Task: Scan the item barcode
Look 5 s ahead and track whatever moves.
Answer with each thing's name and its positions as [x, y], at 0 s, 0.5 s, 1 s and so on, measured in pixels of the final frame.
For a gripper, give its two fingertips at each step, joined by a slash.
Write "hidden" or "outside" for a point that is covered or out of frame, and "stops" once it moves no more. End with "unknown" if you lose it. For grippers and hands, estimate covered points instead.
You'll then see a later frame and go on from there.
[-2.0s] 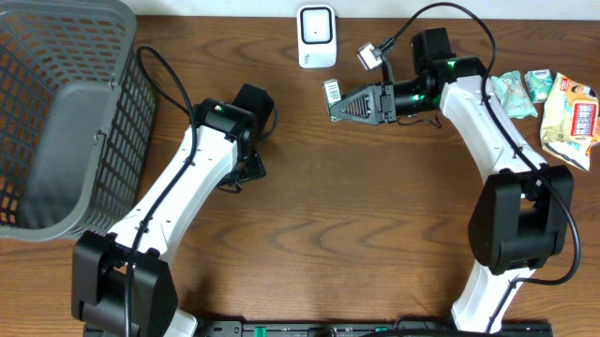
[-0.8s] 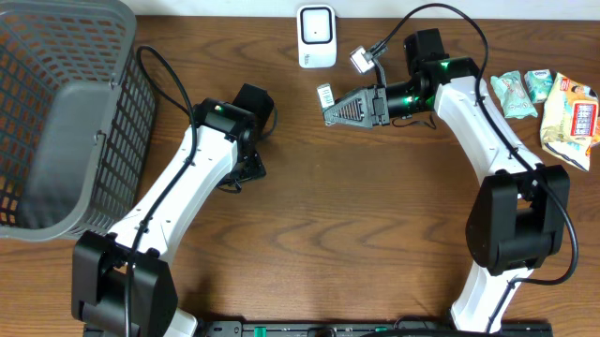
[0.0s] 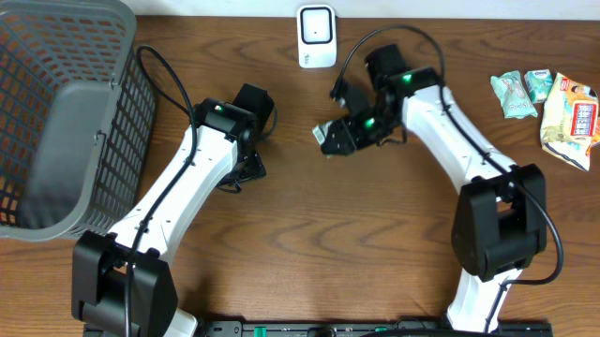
small dark green box with round white label: [325, 139] [344, 168] [349, 168] [349, 168] [349, 168] [350, 169] [363, 184] stops
robot's right gripper: [326, 150]/[342, 145] [344, 173]/[366, 163] [341, 165]/[373, 162] [336, 126]/[336, 126] [336, 151]/[336, 151] [337, 153]/[337, 153] [344, 173]/[345, 173] [342, 170]/[385, 175] [346, 172]/[388, 185] [348, 182]/[382, 197] [352, 184]/[378, 193]

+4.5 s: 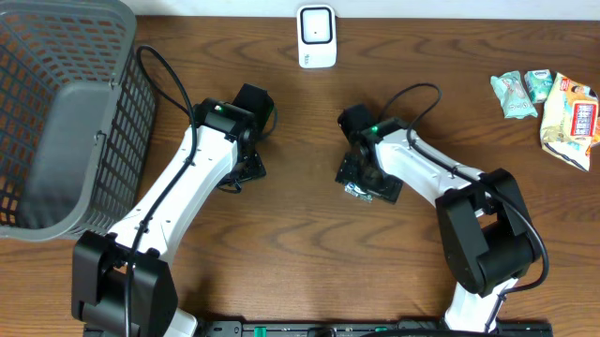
small dark green box with round white label: [362, 185] [364, 186] [366, 186] [362, 169] [349, 124] [336, 80] [323, 43] [310, 17] hidden hidden hidden
robot's right gripper: [348, 182]/[382, 197] [352, 184]/[378, 193] [352, 182]/[379, 190] [355, 183]/[378, 190] [345, 157]/[368, 162] [328, 87]/[350, 88] [312, 42]/[333, 43] [304, 9]/[326, 8] outside outside [404, 10]/[426, 16]

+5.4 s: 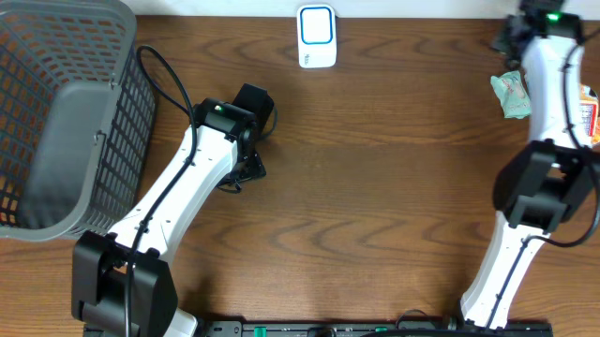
robot's right gripper: [517, 43]/[539, 53] [544, 59]/[569, 73] [533, 63]/[575, 85] [562, 32]/outside [491, 92]/[537, 108] [458, 172]/[519, 182] [425, 212]/[474, 222] [414, 229]/[460, 237] [407, 211]/[456, 195] [406, 233]/[454, 204] [414, 222]/[467, 197]

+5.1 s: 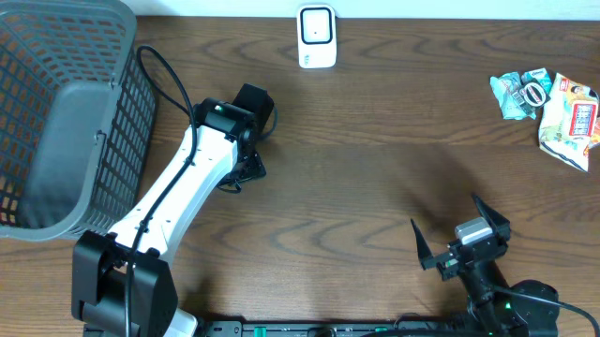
robot's left gripper: [194, 186]/[240, 174] [194, 186]/[240, 174] [194, 186]/[240, 174] [194, 186]/[240, 174] [194, 186]/[240, 174] [194, 186]/[240, 174] [194, 186]/[240, 174] [193, 193]/[239, 182] [211, 181]/[257, 171] [227, 182]/[272, 187] [186, 203]/[233, 200]
robot's right gripper: [414, 219]/[466, 194] [416, 198]/[469, 182] [423, 193]/[473, 186] stops

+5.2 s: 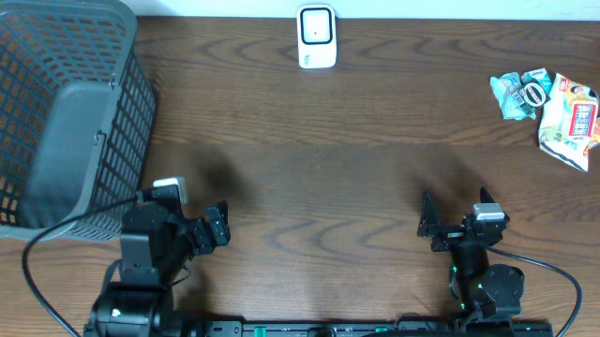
robot's left gripper: [179, 210]/[225, 204] [190, 207]/[233, 211] [188, 188]/[232, 197] [173, 184]/[218, 188] [171, 191]/[215, 191] stops

